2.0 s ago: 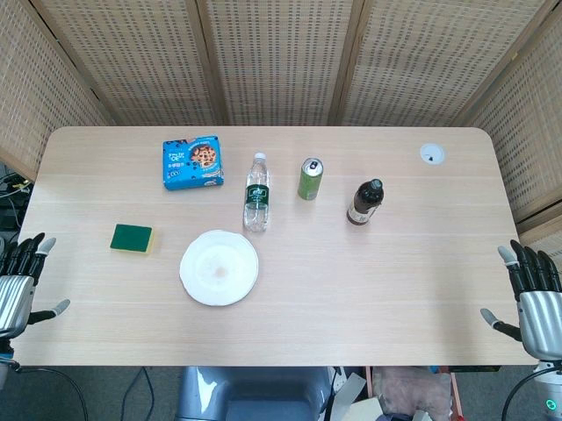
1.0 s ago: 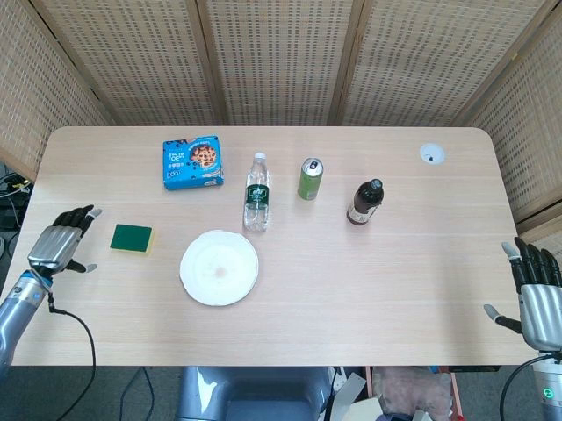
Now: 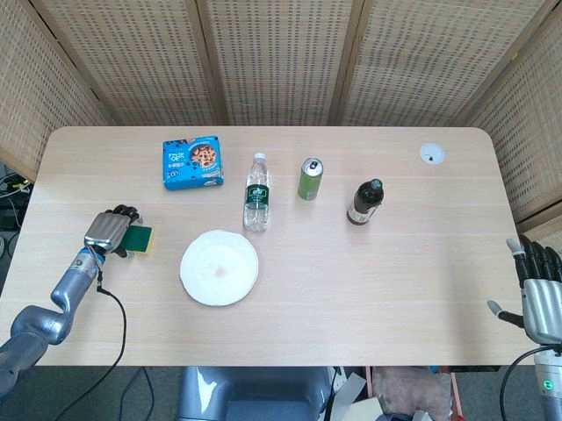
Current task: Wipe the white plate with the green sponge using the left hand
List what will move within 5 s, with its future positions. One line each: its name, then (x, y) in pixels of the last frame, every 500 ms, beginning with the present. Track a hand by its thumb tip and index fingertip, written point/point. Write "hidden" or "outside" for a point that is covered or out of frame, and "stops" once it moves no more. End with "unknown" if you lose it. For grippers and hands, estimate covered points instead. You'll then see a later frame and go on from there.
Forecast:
green sponge: (133, 239) (136, 236) (179, 246) (217, 265) (226, 270) (221, 268) (227, 277) (214, 270) stops
white plate: (219, 268) (219, 268) (219, 268) (219, 268) (219, 268) (220, 269) (225, 278) (214, 272) (213, 276) (210, 274) (212, 269)
left hand: (131, 255)/(141, 220) (139, 252)/(146, 219) (177, 262)/(190, 228) (213, 280)/(231, 249) (222, 284)/(241, 254) (217, 281)/(235, 252) (223, 291)/(242, 261) (211, 284)/(230, 255) (210, 289)/(229, 259) (208, 287)/(227, 258) (211, 284)/(229, 255)

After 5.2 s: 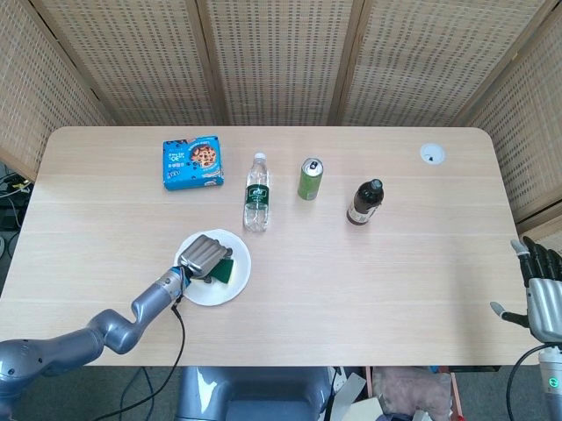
green sponge: (214, 269) (216, 274) (207, 270) (210, 280) (221, 274) (217, 276) (211, 281) (215, 278) (205, 271) (176, 243) (144, 234)
white plate: (212, 268) (219, 279) (219, 279) (221, 278) (230, 269) (227, 271) (218, 276) (213, 279) (204, 283) stops
left hand: (212, 282)/(230, 254) (213, 288)/(232, 259) (204, 283)/(222, 254) (205, 294)/(225, 265) (217, 286)/(237, 259) (213, 288)/(233, 260) (205, 293)/(227, 266) (210, 290)/(231, 262) (201, 285)/(220, 256) (174, 257)/(188, 226) (145, 249)/(156, 217)

